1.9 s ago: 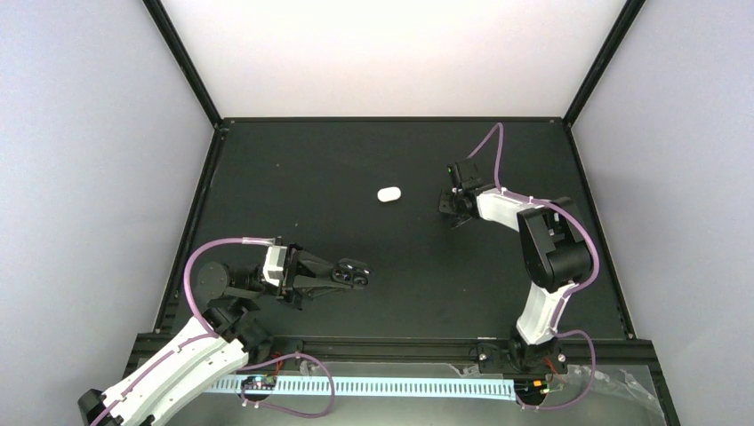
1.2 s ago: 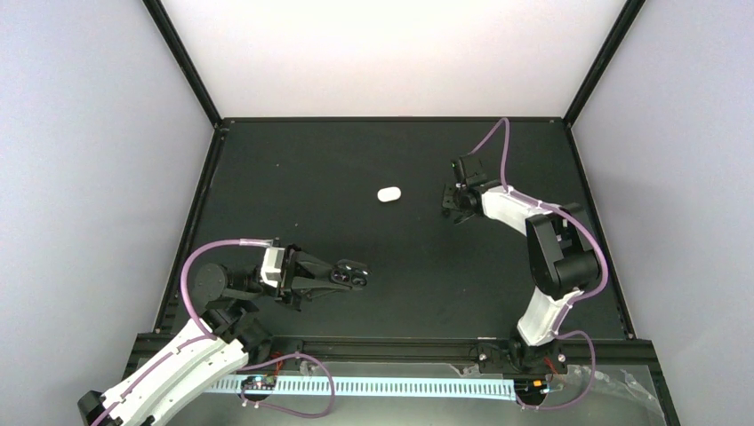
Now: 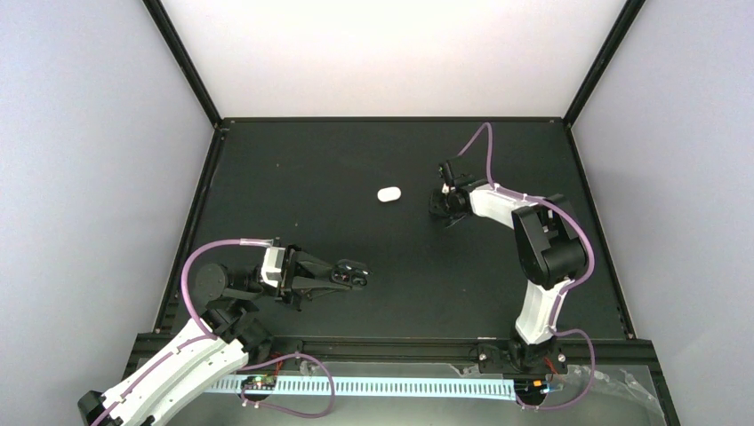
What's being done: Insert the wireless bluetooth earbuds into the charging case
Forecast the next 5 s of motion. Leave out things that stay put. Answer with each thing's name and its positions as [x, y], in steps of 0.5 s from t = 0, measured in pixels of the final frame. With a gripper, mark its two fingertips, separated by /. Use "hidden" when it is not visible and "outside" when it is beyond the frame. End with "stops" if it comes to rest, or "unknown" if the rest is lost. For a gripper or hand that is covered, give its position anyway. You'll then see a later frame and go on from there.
right gripper: [432, 214]/[447, 227] [428, 212]/[444, 225] [424, 213]/[440, 225] [423, 213]/[439, 226] [424, 211]/[438, 223] [426, 209]/[437, 221] [425, 214]/[434, 225] [420, 229]/[429, 238] [415, 244]/[424, 252] [410, 254]/[420, 261] [405, 261]/[415, 268]

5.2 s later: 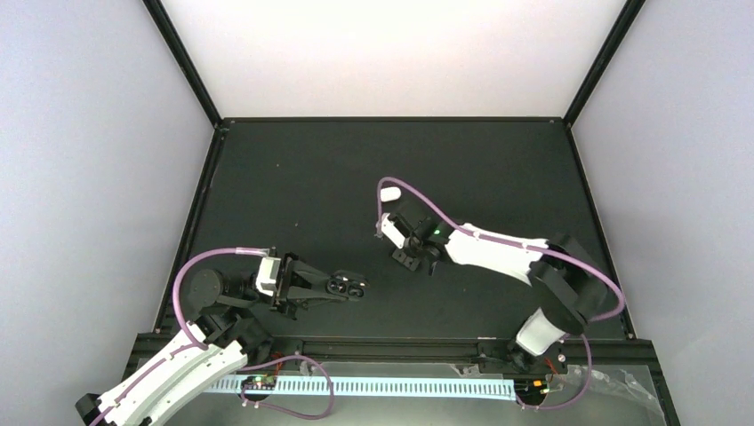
black charging case: [346, 285] [349, 281] [350, 281] [351, 281] [351, 280] [352, 280] [353, 280] [353, 279] [353, 279] [353, 279] [363, 267]
black earbud: hidden [417, 266] [417, 266] [416, 266] [415, 267] [415, 267] [415, 267] hidden hidden hidden [465, 201]
left gripper: [346, 281]/[345, 299] [349, 278]/[349, 294] [350, 278]/[350, 294] [351, 277]/[351, 294] [351, 277]/[351, 294] [352, 277]/[352, 294] [353, 277]/[352, 294] [353, 276]/[352, 293] [353, 275]/[352, 293] [353, 275]/[353, 293] [363, 264]/[362, 282]
right gripper: [403, 264]/[413, 271] [423, 253]/[443, 275] [425, 267]/[444, 286] [421, 265]/[440, 283] [417, 262]/[436, 280] [412, 260]/[432, 277] [410, 265]/[430, 279] [407, 268]/[427, 281] [408, 267]/[427, 280] [423, 248]/[430, 256] [454, 210]/[456, 215]

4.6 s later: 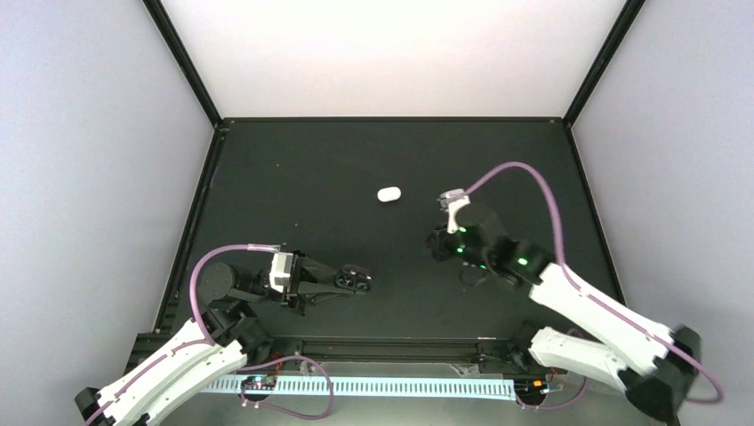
black charging case: [353, 279] [366, 263] [380, 253] [387, 252] stops
black earbud: hidden [465, 201] [422, 231] [401, 250] [389, 253] hidden hidden hidden hidden hidden hidden
left gripper: [353, 275]/[353, 293] [366, 260]/[365, 278] [379, 251]/[379, 268] [386, 249]/[386, 266] [388, 249]/[388, 267] [387, 250]/[387, 268] [386, 249]/[386, 267] stops
right gripper: [428, 241]/[431, 247] [463, 199]/[465, 204] [421, 229]/[421, 234] [400, 248]/[400, 252] [386, 250]/[387, 255] [378, 249]/[380, 254] [376, 247]/[378, 253] [373, 242]/[376, 249] [375, 238]/[377, 249] [382, 232]/[382, 249] [406, 215]/[395, 240]

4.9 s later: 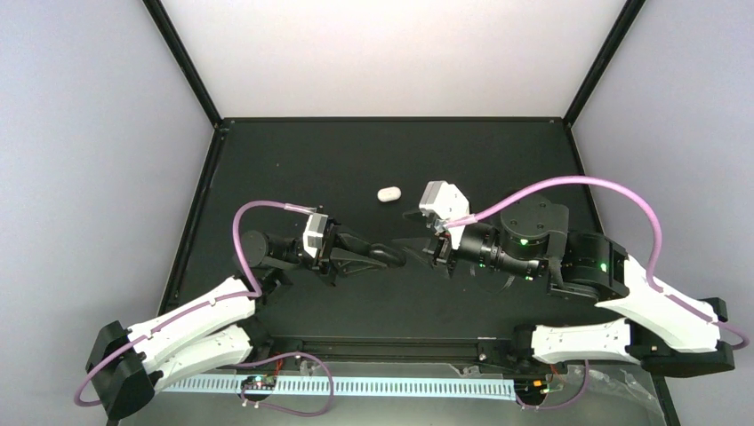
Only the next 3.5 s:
black charging case: [388, 254] [391, 229] [371, 214] stops
left gripper: [386, 249]/[386, 265] [388, 224]/[391, 238] [372, 208]/[372, 221] [370, 212]/[368, 224] [371, 212]/[367, 225] [344, 201]/[351, 218] [308, 198]/[306, 224] [305, 209]/[303, 236]
right gripper: [403, 215]/[394, 241] [424, 211]/[405, 235] [432, 248]/[416, 253] [438, 248]/[424, 254] [440, 246]/[426, 252] [438, 236]/[426, 238] [499, 212]/[488, 221] [507, 222]/[497, 235]

